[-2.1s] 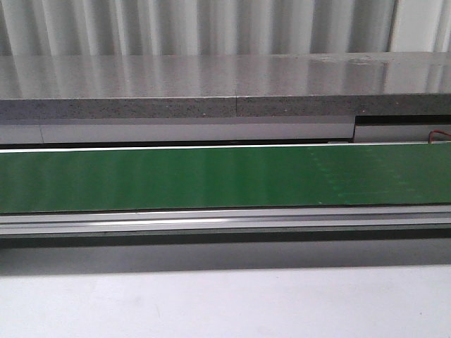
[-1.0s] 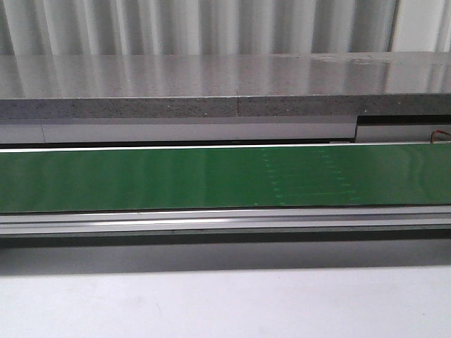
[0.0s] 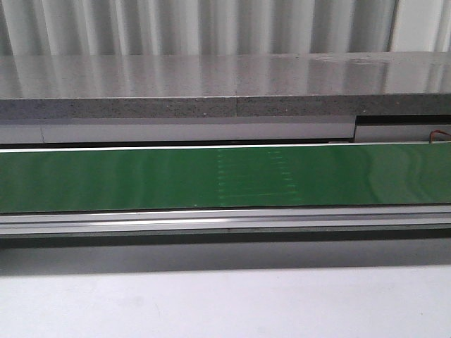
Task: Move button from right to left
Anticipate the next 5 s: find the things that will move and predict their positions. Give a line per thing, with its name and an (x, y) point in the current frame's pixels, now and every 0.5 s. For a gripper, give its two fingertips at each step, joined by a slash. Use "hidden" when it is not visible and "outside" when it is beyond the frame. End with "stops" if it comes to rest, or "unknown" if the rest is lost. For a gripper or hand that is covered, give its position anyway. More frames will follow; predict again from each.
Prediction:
yellow-capped push button: hidden hidden hidden hidden hidden hidden hidden hidden (448, 144) (439, 149) (429, 154)

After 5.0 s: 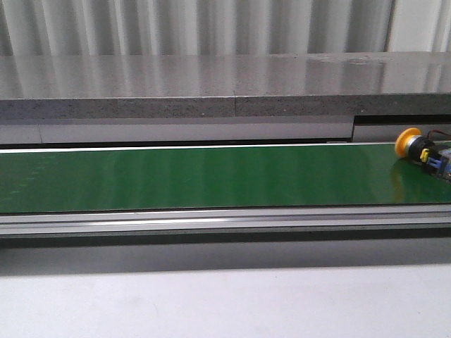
yellow-capped push button: (429, 154) (411, 157) (385, 158) (359, 158) (332, 159) (307, 159) (282, 160) (256, 161) (228, 161) (201, 161) (175, 162)
robot's left gripper: outside outside outside outside outside outside outside outside (101, 95)/(163, 79) (178, 132)/(238, 124) (152, 172)/(207, 167)

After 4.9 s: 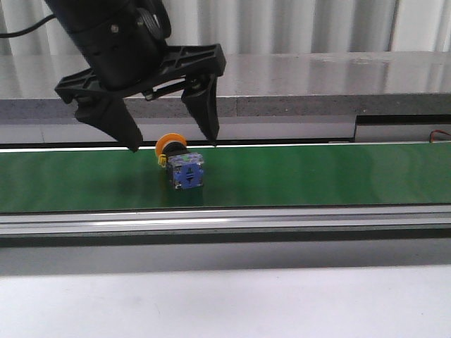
yellow-capped push button: (180, 162) (161, 163) (154, 163) hidden hidden hidden hidden hidden hidden hidden hidden
robot's left gripper: (157, 168)/(213, 163) (155, 178)/(203, 174) (158, 173)/(185, 171) outside outside outside outside outside outside outside outside

